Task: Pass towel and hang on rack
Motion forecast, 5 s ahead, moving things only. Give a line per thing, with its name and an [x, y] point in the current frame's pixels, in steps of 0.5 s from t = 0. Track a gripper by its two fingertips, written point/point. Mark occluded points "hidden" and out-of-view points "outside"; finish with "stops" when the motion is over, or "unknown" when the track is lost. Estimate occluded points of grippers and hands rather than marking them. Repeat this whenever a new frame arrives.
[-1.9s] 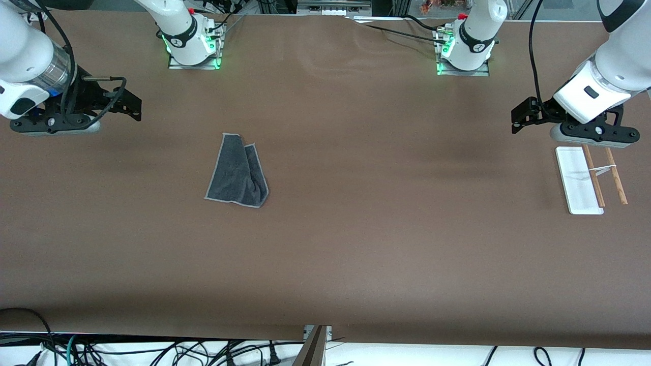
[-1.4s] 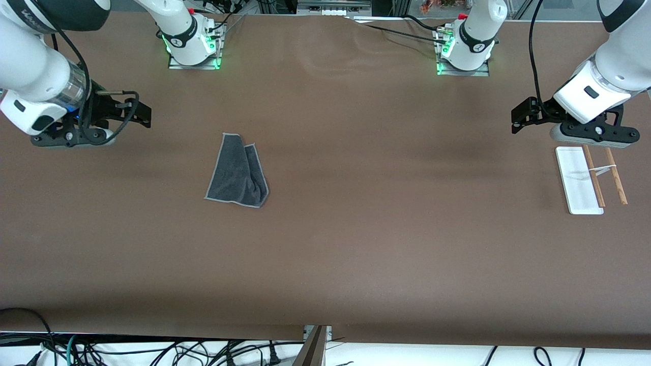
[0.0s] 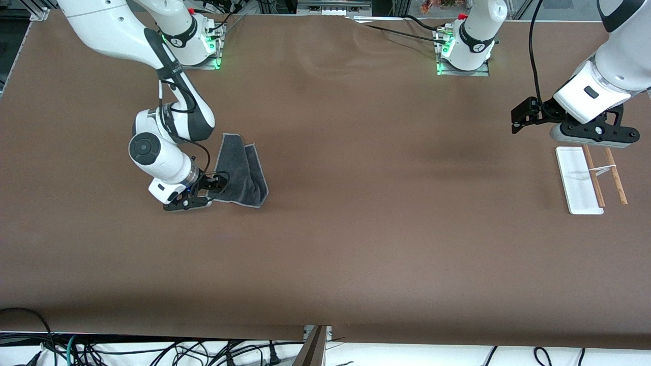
grey and pink towel: [238, 174] [238, 174] [239, 174] [242, 172] [272, 175] [316, 168] [362, 154] [404, 142] [402, 145] stops
robot's left gripper: [514, 130]/[554, 135] [514, 130]/[554, 135] [514, 130]/[554, 135] [514, 130]/[554, 135] [513, 126]/[552, 131] [505, 132]/[538, 146] [470, 127]/[489, 154] [446, 134]/[450, 168] [429, 142]/[426, 177] [405, 152]/[403, 171] [398, 159]/[398, 160]
robot's right gripper: [196, 193]/[221, 190] [204, 198]/[223, 196] [212, 199]/[212, 198] [220, 193]/[220, 193] [259, 165]/[259, 166] [317, 142]/[317, 143] [378, 129]/[379, 130] [404, 118]/[404, 118] [407, 118]/[407, 119] stops

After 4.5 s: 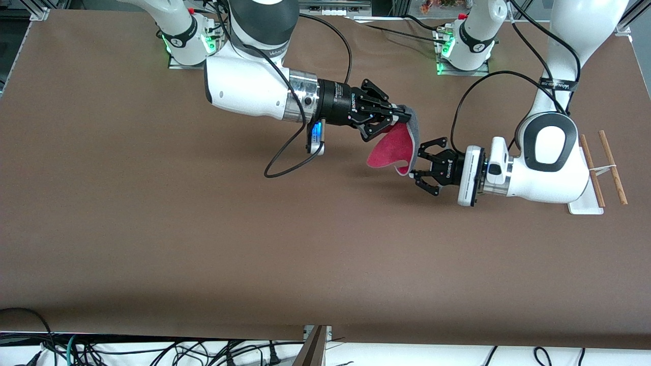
grey and pink towel: [396, 143] [397, 146] [402, 162] [428, 177] [513, 180] [580, 176] [595, 167] [601, 168] stops
robot's left gripper: [403, 153]/[401, 169] [398, 159]/[398, 160] [403, 162]/[403, 163] [447, 170]/[447, 171] [536, 172]/[536, 172] [604, 158]/[605, 159] [634, 153]/[634, 154] [650, 158]/[650, 159] [642, 163]/[642, 164] [638, 161]/[642, 170] [645, 155]/outside
robot's right gripper: [409, 117]/[409, 118] [409, 120]/[409, 121] [400, 116]/[403, 140] [350, 139]/[356, 174] [297, 147]/[315, 172] [219, 143]/[249, 153] [136, 146]/[171, 145] [113, 145]/[150, 143] [110, 145]/[148, 143] [100, 145]/[140, 143] [102, 146]/[142, 144]

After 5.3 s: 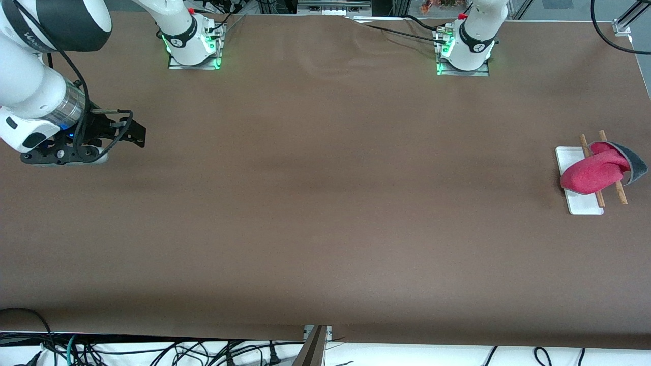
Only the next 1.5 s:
robot's left gripper: outside outside [580, 151]/[615, 171] [530, 141]/[570, 145]

